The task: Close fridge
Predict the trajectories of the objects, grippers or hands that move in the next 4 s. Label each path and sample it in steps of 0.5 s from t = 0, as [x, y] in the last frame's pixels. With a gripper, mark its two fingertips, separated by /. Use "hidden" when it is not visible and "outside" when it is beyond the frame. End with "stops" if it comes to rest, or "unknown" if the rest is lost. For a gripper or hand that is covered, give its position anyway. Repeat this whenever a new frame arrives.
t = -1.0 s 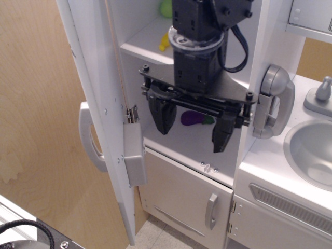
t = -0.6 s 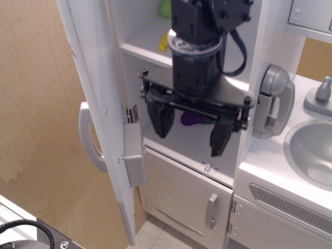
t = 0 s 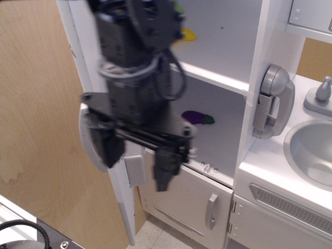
white upper fridge door: [105, 101] [105, 101] [105, 101] [114, 102] [130, 104] [157, 99] [177, 90] [182, 86] [184, 83]
black robot gripper: [109, 168]/[161, 191] [57, 157]/[101, 180] [22, 144]/[56, 166] [42, 122]/[77, 140] [70, 107]/[106, 122] [115, 103]/[155, 115] [153, 80]/[193, 88] [162, 68]/[203, 73] [162, 59]/[202, 63]

